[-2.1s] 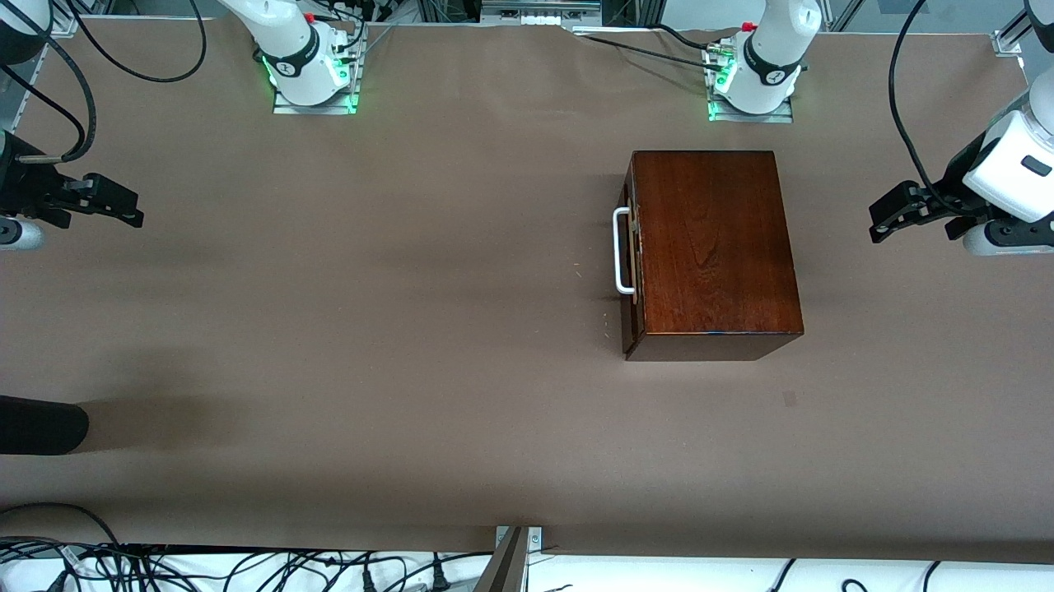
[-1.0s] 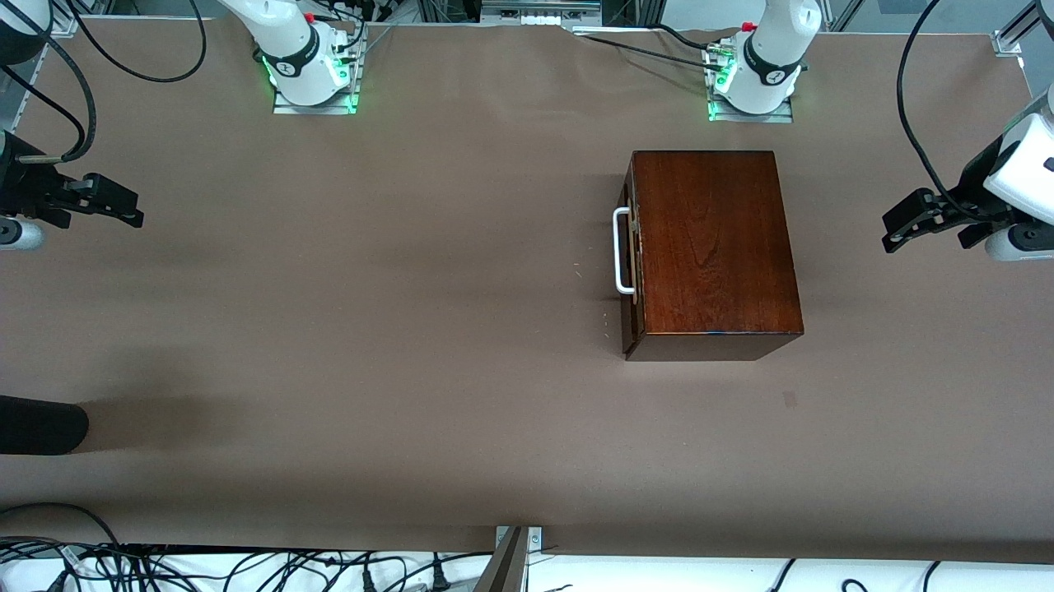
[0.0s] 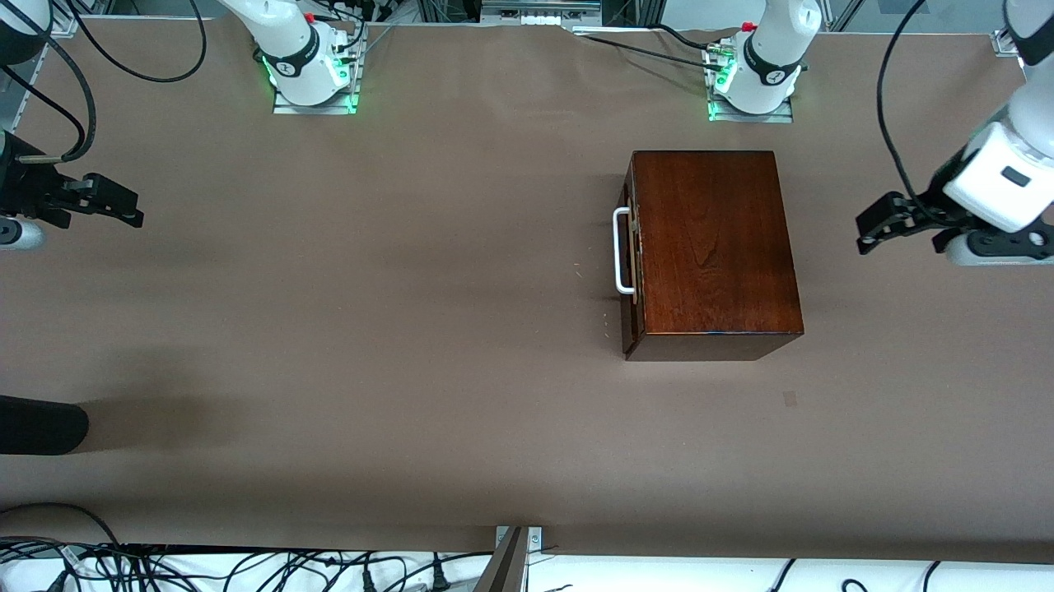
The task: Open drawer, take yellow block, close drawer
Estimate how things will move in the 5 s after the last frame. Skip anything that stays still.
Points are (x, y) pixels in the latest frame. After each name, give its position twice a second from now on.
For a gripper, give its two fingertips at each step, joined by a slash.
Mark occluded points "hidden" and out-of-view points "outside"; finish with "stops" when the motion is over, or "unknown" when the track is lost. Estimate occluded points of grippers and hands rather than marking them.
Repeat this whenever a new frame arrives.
robot's left gripper: (860, 247)/(931, 246) (741, 234)/(806, 242) (608, 214)/(664, 218) (587, 225)/(639, 228) (577, 225)/(626, 228) (574, 228)/(622, 229) (572, 232)/(619, 231) (572, 233)/(619, 232) (572, 235)/(618, 235) (569, 236)/(615, 235) (560, 236)/(606, 234)

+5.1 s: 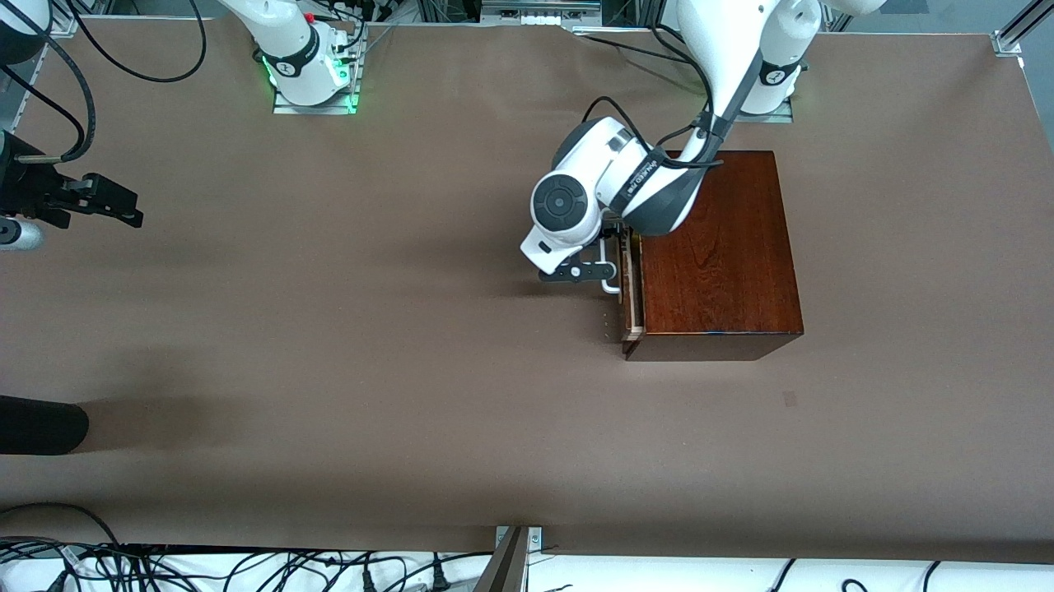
wooden drawer with white handle: (685, 252) (668, 252) (653, 252) (638, 252) (627, 252) (622, 252) (617, 252) stops
yellow block: hidden hidden (614, 232) (601, 232) (591, 232) (586, 232) (581, 232) stops
robot's left gripper: (556, 234)/(602, 232) (542, 233)/(587, 229) (524, 233)/(569, 229) (518, 234)/(562, 229) (504, 233)/(549, 229) (500, 233)/(544, 229) (494, 233)/(539, 228) (490, 232)/(535, 228) (489, 231)/(534, 227) (491, 217)/(536, 214) (483, 202)/(530, 200)

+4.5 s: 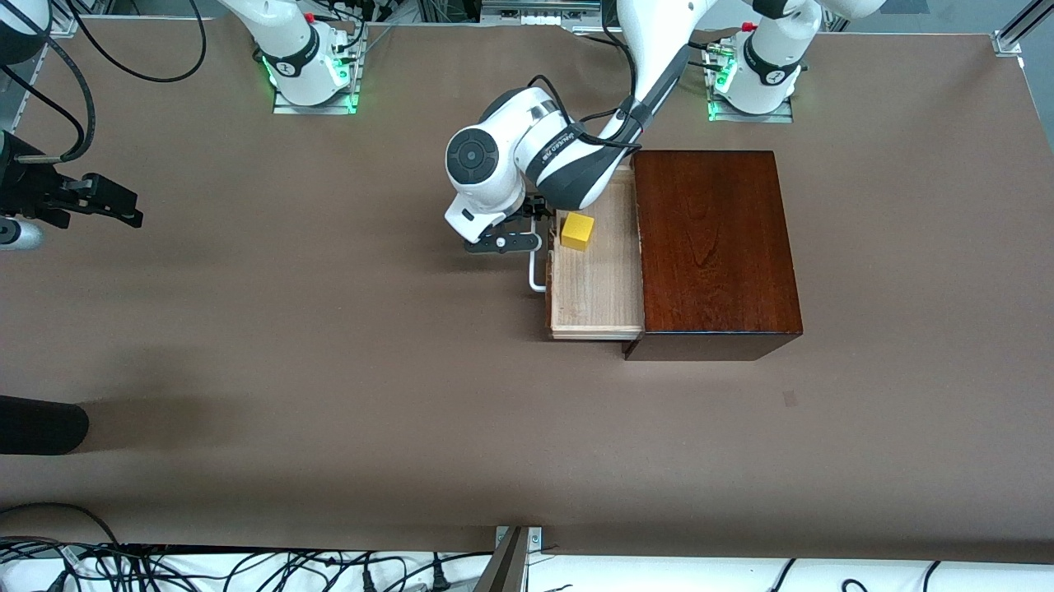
robot's left gripper: (491, 217)/(536, 214) (483, 200)/(530, 198) (506, 197)/(560, 191) (617, 212)/(678, 203) (773, 204)/(838, 198) (847, 184)/(913, 178) (871, 205)/(935, 196) (869, 222)/(933, 212) (879, 229)/(943, 219) stops
robot's right gripper: (70, 222)/(137, 221) (70, 222)/(137, 221) (70, 222)/(137, 221) (90, 217)/(153, 227) (201, 196)/(252, 226) (372, 173)/(402, 217) (517, 163)/(520, 210) (583, 198)/(570, 243) (594, 203)/(584, 246) (587, 206)/(579, 247) (581, 221)/(577, 245)

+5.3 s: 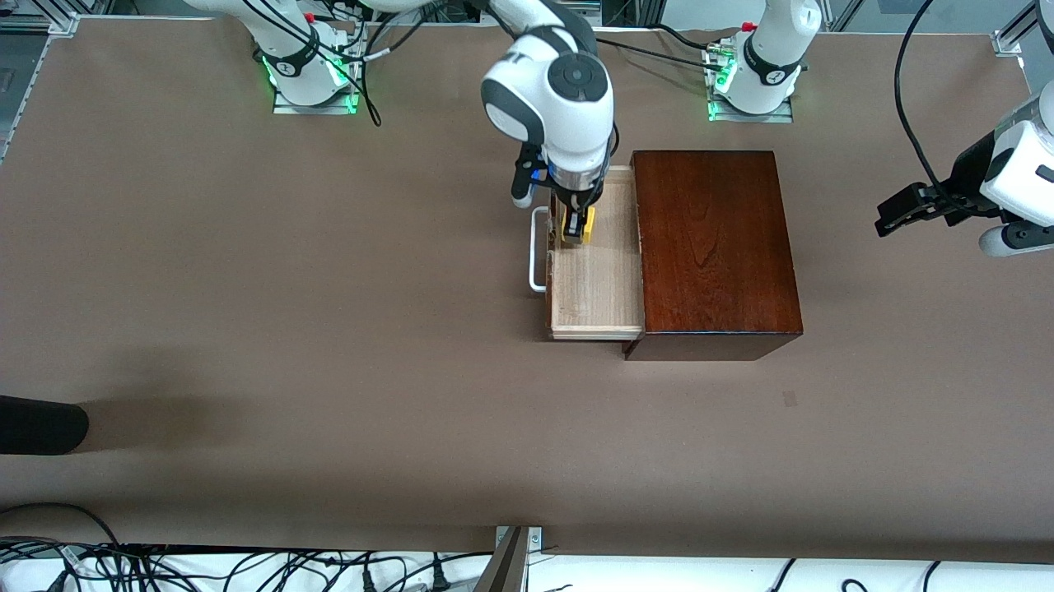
yellow block: (576, 224) (528, 224) (416, 270) (334, 316) (312, 350) (290, 383) (286, 396) stops
robot's left gripper: (881, 230)/(944, 219) (880, 230)/(944, 219) (880, 230)/(944, 219) (880, 230)/(943, 219) (880, 230)/(944, 219) (880, 230)/(943, 220) (880, 231)/(944, 221) (880, 231)/(944, 221) (880, 231)/(944, 221) (868, 242)/(931, 233) (809, 234)/(869, 219)
robot's right gripper: (582, 216)/(577, 240) (536, 206)/(535, 236) (417, 255)/(432, 283) (270, 320)/(298, 336) (246, 372)/(275, 375) (268, 394)/(294, 394) (272, 399)/(299, 397) (256, 407)/(302, 404) (198, 368)/(252, 368) (129, 295)/(191, 299) (137, 273)/(192, 280)

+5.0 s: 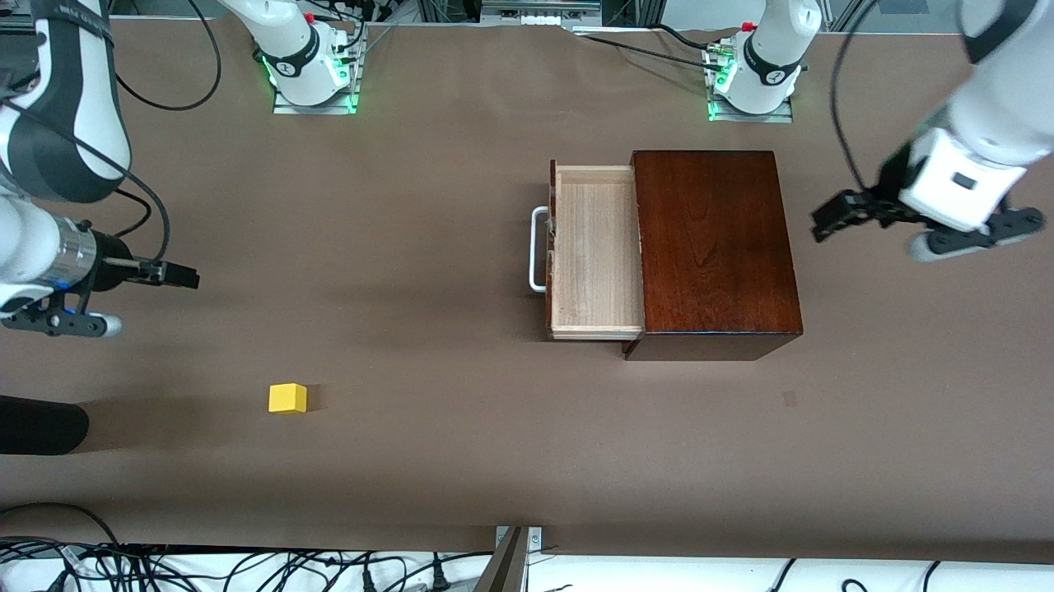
wooden drawer with white handle: (613, 252) (613, 252) (613, 252) (613, 252) (613, 252) (613, 252) (613, 252) (613, 252) (616, 252) (624, 252) (634, 252)
robot's left gripper: (815, 235)/(876, 221) (676, 209)/(730, 181) (557, 193)/(596, 154) (506, 222)/(534, 181) (497, 246)/(519, 206) (506, 261)/(525, 222) (513, 257)/(523, 235) (521, 254)/(524, 247) (524, 254)/(524, 254) (530, 261)/(531, 260) (541, 260)/(541, 260)
robot's right gripper: (138, 275)/(193, 281) (88, 243)/(147, 250) (76, 221)/(139, 226) stops

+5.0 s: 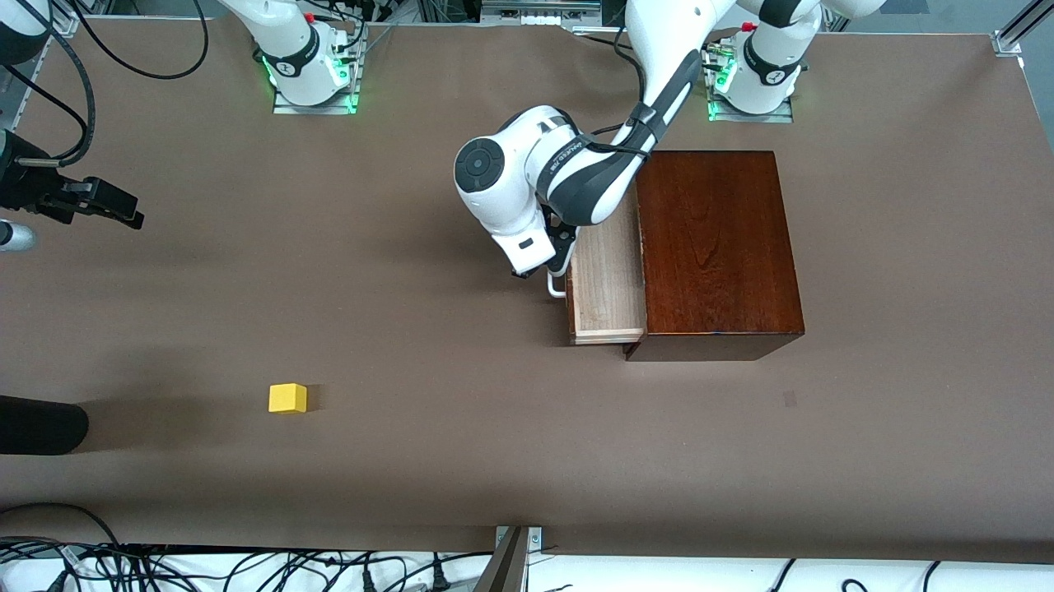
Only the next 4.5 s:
wooden drawer with white handle: (632, 252) (667, 252) (698, 252) stops
robot's left gripper: (541, 260)/(541, 260) (571, 265)/(572, 264) (604, 271)/(604, 271) (606, 274)/(606, 273) (603, 266)/(612, 243) (644, 245)/(681, 198) (737, 224)/(794, 188) (814, 214)/(883, 196) (837, 210)/(902, 206) (838, 208)/(902, 204)

